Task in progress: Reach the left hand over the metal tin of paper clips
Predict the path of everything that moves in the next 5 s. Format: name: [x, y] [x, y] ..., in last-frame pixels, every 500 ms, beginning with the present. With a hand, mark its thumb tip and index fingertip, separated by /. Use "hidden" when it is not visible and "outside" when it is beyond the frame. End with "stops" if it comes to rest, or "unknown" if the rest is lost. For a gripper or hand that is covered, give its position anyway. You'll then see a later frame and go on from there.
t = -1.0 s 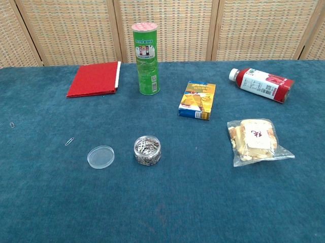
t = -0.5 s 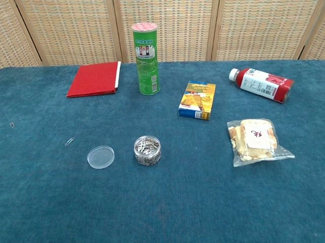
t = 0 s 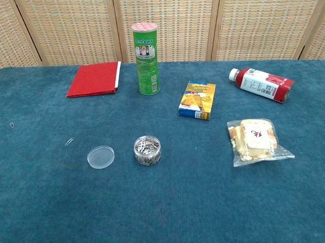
left robot hand: outside [26, 123]/[50, 120] [52, 132]/[73, 131] [52, 135]/[71, 136] [57, 139]/[76, 140] [56, 132]/[74, 126] [61, 143]/[68, 126] [63, 139]/[68, 131] [65, 140]/[69, 135] [66, 143]/[70, 139] [67, 144]/[68, 141]

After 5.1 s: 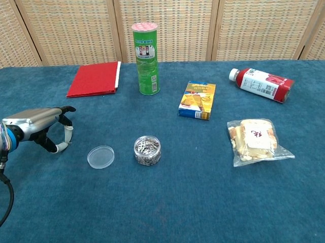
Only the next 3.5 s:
silver paper clip: [68, 143] [71, 138] [97, 114] [128, 133] [139, 146] [141, 148] stops
left robot hand: [67, 144]/[68, 142] [70, 139]/[71, 137] [96, 115]/[97, 112] [126, 134]/[127, 131] [135, 149]/[150, 117] [100, 125]/[116, 74] [37, 92]/[46, 28] outside

